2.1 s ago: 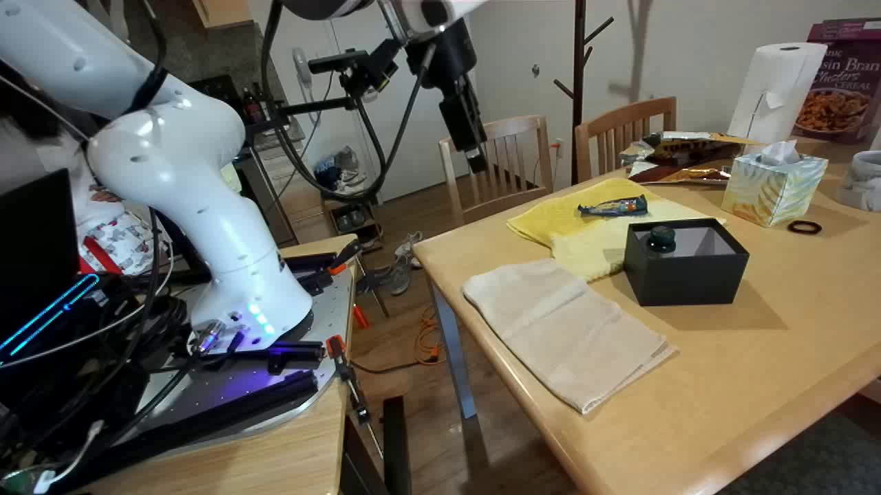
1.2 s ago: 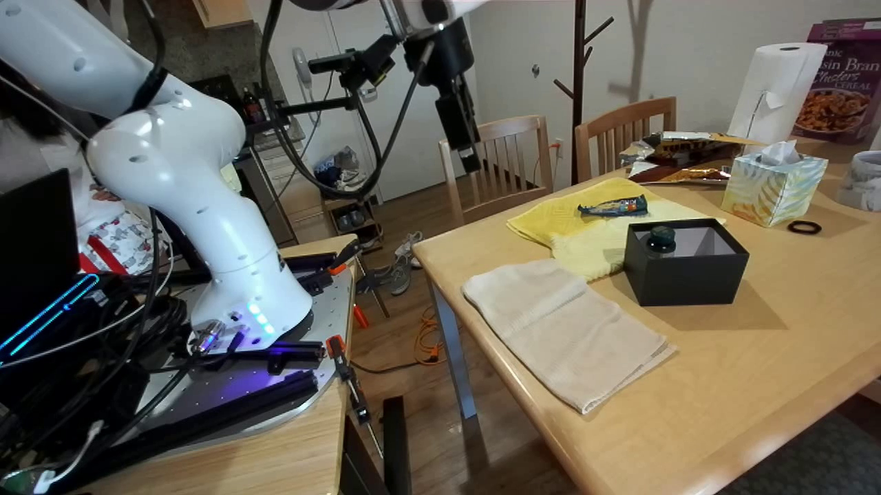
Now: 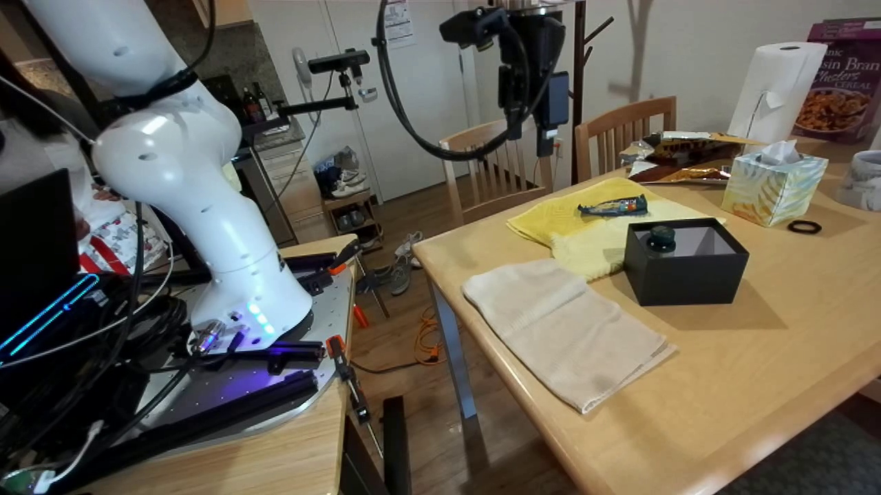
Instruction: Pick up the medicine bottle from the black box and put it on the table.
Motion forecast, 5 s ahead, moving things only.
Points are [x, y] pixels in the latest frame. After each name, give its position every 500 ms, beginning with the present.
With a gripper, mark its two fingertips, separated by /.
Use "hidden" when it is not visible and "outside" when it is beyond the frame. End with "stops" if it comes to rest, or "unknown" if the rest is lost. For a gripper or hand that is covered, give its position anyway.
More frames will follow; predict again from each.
gripper: [544, 156]/[517, 141] [592, 181]/[557, 164] [626, 186]/[584, 167] [633, 169]/[588, 152] [648, 153]/[598, 141] [646, 154]/[596, 140] [684, 176]/[630, 162] [707, 192]/[652, 181] [706, 185]/[651, 176] [703, 186]/[649, 176] [695, 203]/[642, 187]

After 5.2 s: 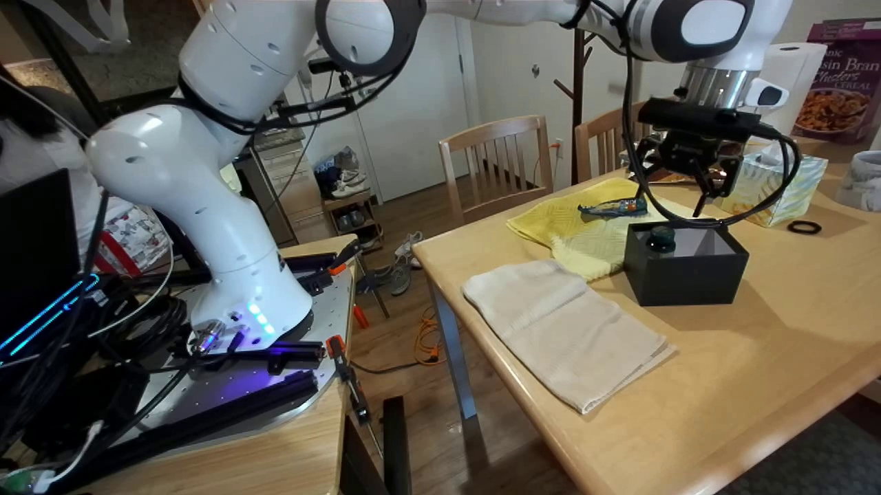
dark green medicine bottle: [658, 258] [658, 258] [658, 258] [658, 258] [659, 258] [661, 258] [665, 250] [670, 231] [679, 193] [652, 185] [615, 208]
gripper: [694, 215]/[642, 199] [678, 239]/[631, 221] [678, 245]/[631, 227] [693, 243]/[644, 227] [689, 254]/[641, 237] [674, 261]/[646, 250] [676, 259]/[648, 249] [682, 237]/[653, 228] [696, 201]/[664, 194] [667, 186]/[637, 180] [626, 209]/[599, 202]

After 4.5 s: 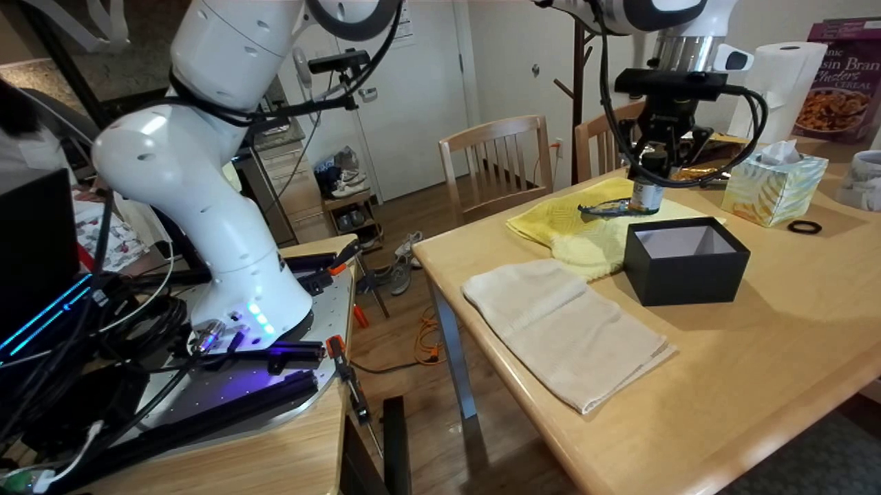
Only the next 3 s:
dark green medicine bottle: [650, 184] [612, 210] [567, 256] [544, 264] stops
gripper: [663, 186]/[634, 180] [624, 213]/[597, 205] [575, 263]/[551, 256] [553, 269]/[527, 263] [543, 278]/[504, 265] [547, 275]/[507, 262] [563, 241]/[521, 234]

